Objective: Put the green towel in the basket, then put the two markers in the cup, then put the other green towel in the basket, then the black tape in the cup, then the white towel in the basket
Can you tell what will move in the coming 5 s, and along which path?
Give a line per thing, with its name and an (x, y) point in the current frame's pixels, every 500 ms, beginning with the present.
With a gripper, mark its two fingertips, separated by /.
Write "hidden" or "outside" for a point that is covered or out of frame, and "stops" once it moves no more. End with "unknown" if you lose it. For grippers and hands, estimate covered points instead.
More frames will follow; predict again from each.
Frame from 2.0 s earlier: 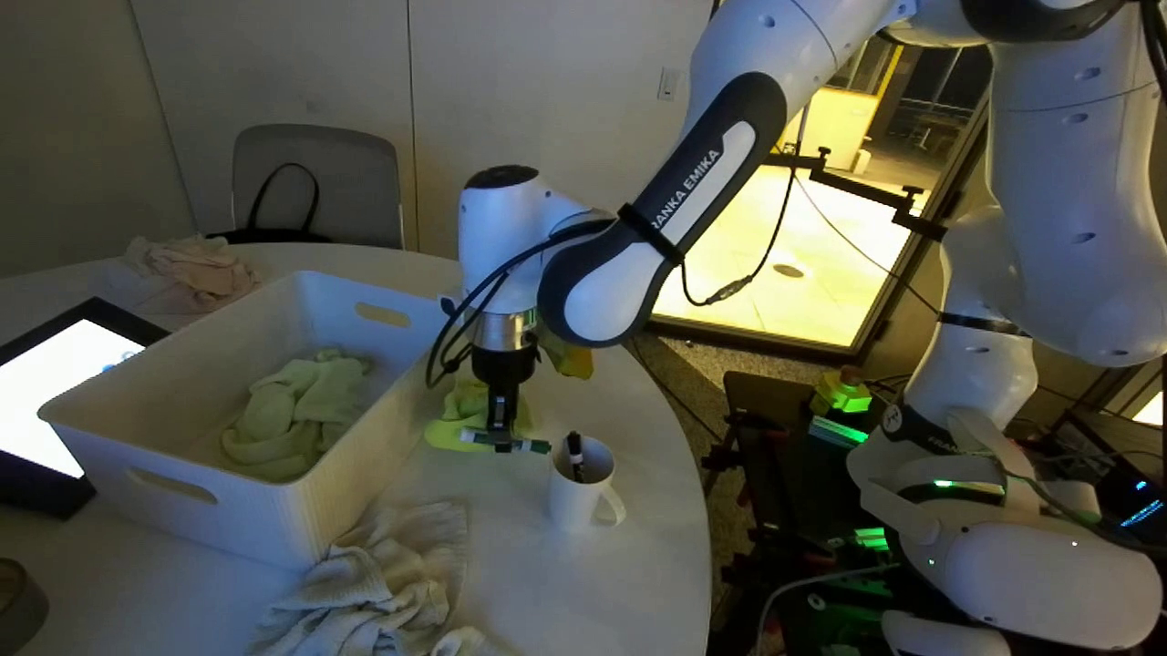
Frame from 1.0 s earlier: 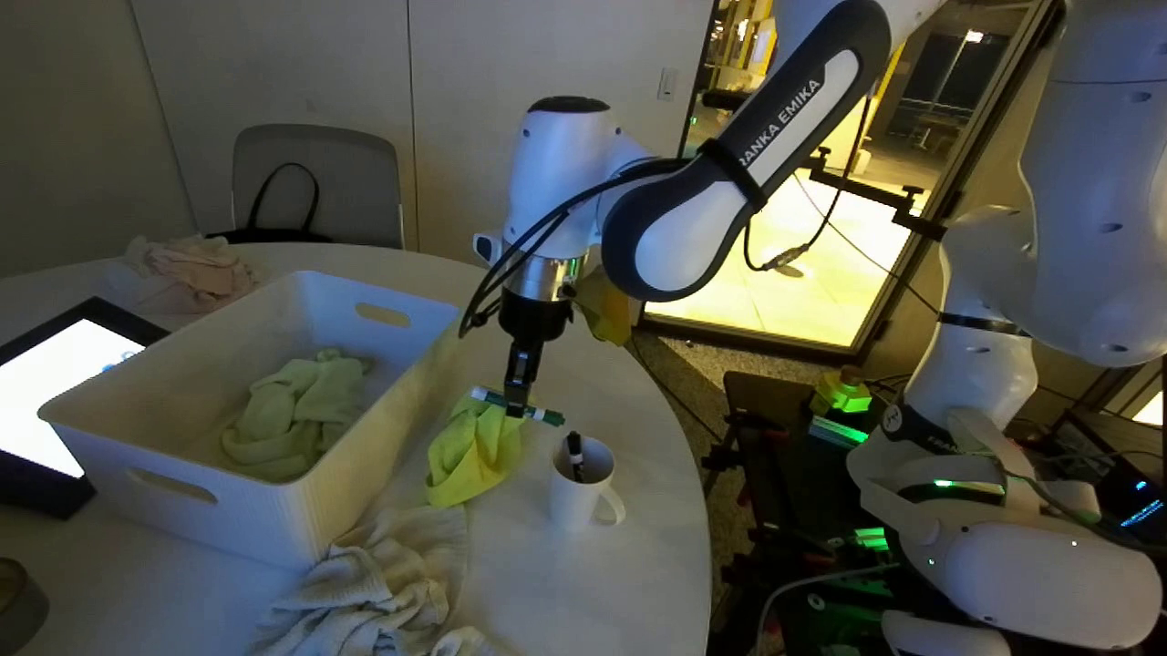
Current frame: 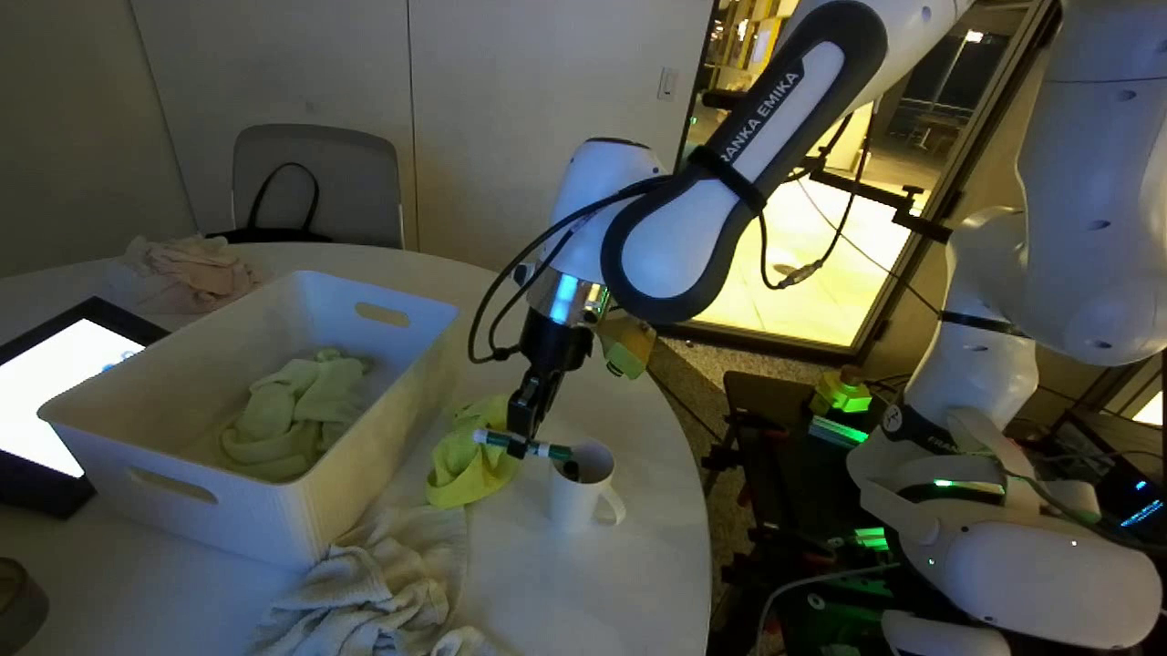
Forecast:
green marker: (523, 445) (519, 414) (532, 417) (548, 429) (549, 422) (545, 410) (545, 398) (556, 399) (560, 401) (559, 422) (563, 438)
gripper: (522, 446)/(516, 454) (517, 416)/(512, 422) (532, 420)/(527, 426) (548, 432)/(543, 437) (543, 422)/(538, 426) (547, 412)/(541, 417) (537, 397)/(530, 401) (559, 401)/(553, 405) (560, 400)/(553, 405) (555, 422)/(549, 427) (560, 434)/(553, 439)

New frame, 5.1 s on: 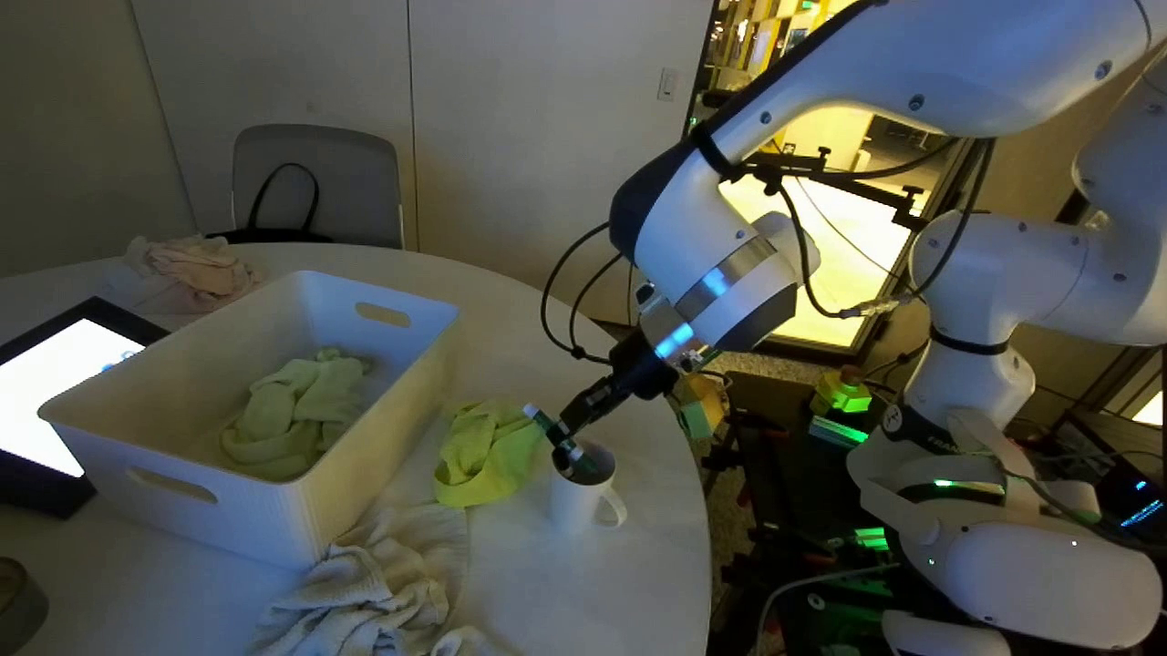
green marker: (563, 441) (570, 458) (576, 476) (575, 476) (562, 483) (554, 492) stops
white cup: (583, 488) (583, 487) (583, 487) (583, 487) (569, 490) (562, 487) stops
gripper: (562, 435)/(553, 440) (583, 421)/(560, 435) (599, 388)/(576, 413) (627, 403)/(608, 435) (597, 410)/(577, 450) (520, 329)/(487, 368) (495, 287)/(456, 325) (519, 308)/(483, 348) (540, 324)/(506, 362) (548, 356)/(521, 396) (538, 383)/(517, 423)

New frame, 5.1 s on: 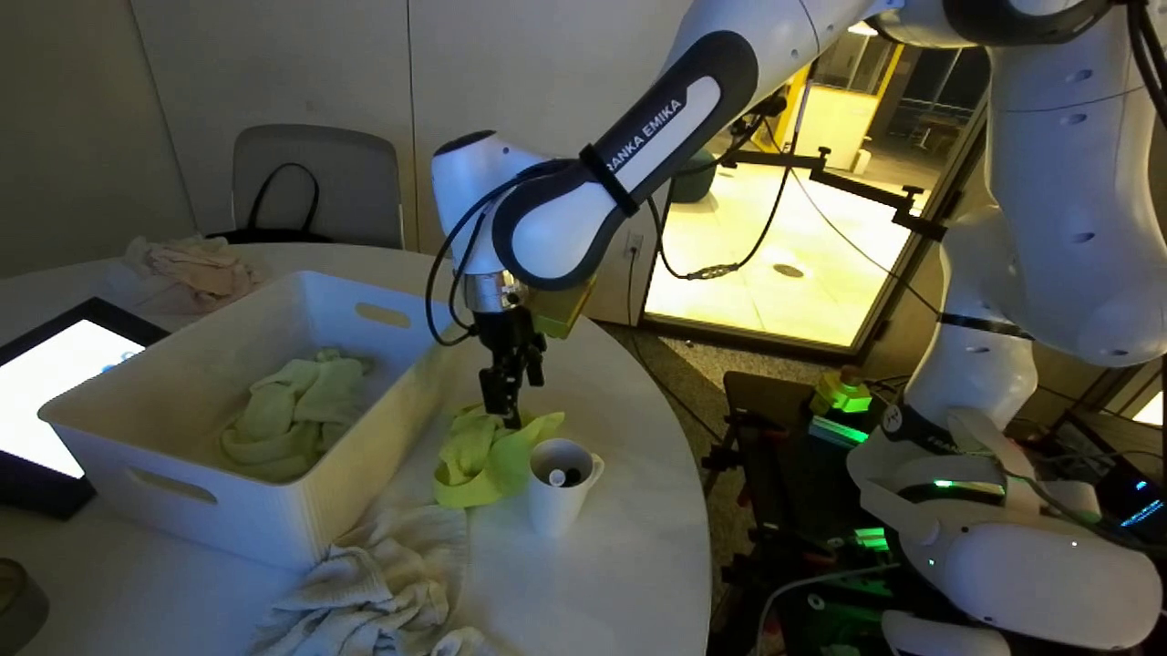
gripper: (536, 384)/(515, 423) (522, 394)/(508, 433) (523, 410)/(515, 440) (520, 426)/(518, 433) (492, 407)/(490, 412) (460, 352)/(457, 356) (456, 279)/(452, 282) (498, 309)/(485, 321) (528, 376)/(506, 415) (505, 393)/(479, 435) (489, 410)/(455, 449)

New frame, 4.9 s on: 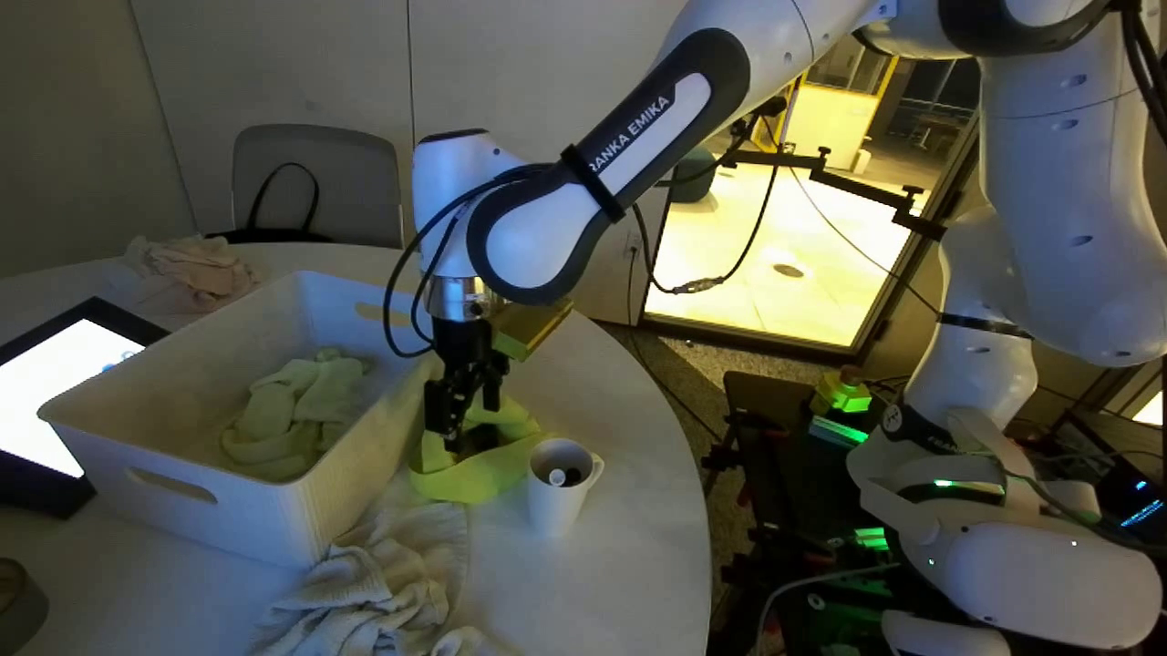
bright green towel: (472, 441) (472, 441) (472, 443) (472, 445) (472, 445) (467, 440) (456, 450) (441, 426) (431, 390) (442, 355) (461, 365)
gripper: (490, 408)/(457, 447) (488, 430)/(453, 469) (485, 450)/(458, 494) (477, 456)/(457, 499) (474, 475)/(466, 493) (455, 466)/(452, 471) (432, 433)/(429, 438) (419, 368)/(415, 372) (411, 298)/(405, 301) (421, 254)/(414, 255) (461, 276)/(453, 278)

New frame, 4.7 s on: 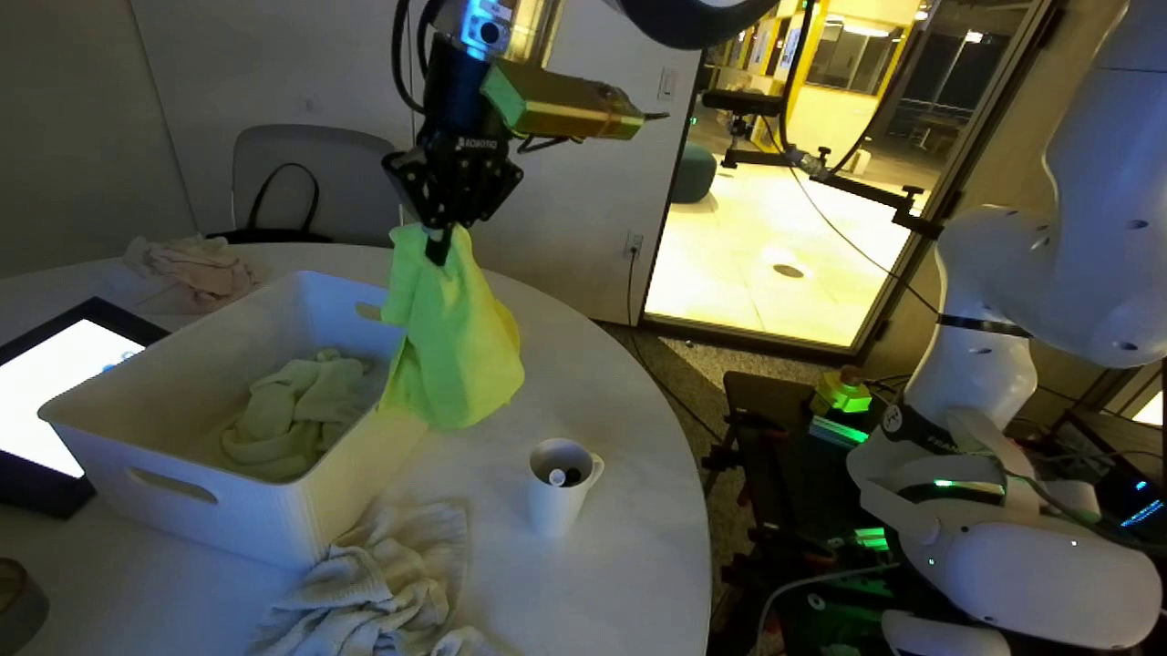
bright green towel: (450, 332) (468, 387) (441, 354) (349, 359) (327, 386) (304, 412) (288, 432) stops
gripper: (443, 256)/(436, 257) (477, 277)/(472, 278) (437, 260)/(431, 261) (313, 271)/(303, 272) (232, 237)/(219, 236) (262, 237)/(213, 234) (349, 233)/(263, 233) (463, 207)/(408, 218) (529, 210)/(496, 227) (552, 244)/(528, 264) (536, 301)/(506, 320)

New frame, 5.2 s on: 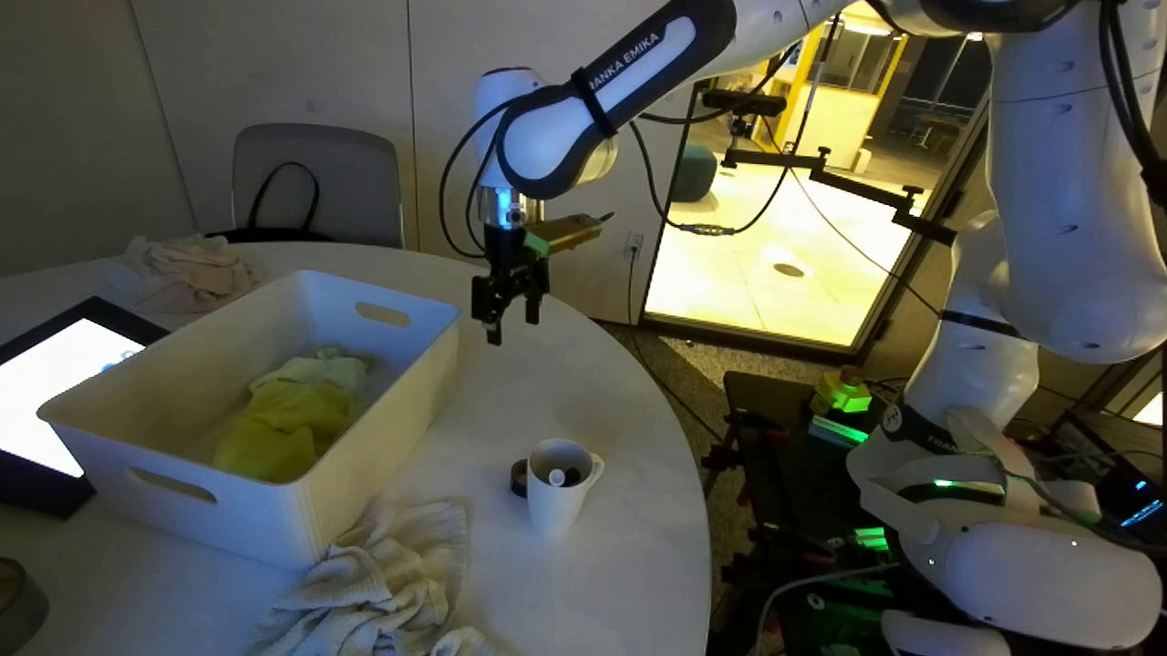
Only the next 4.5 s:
gripper: (532, 321)/(498, 341) (525, 361)/(485, 384) (527, 384)/(484, 409) (529, 404)/(482, 430) (544, 427)/(498, 457) (540, 431)/(494, 464) (539, 450)/(486, 485) (545, 465)/(489, 499) (530, 468)/(473, 500) (523, 466)/(466, 496)

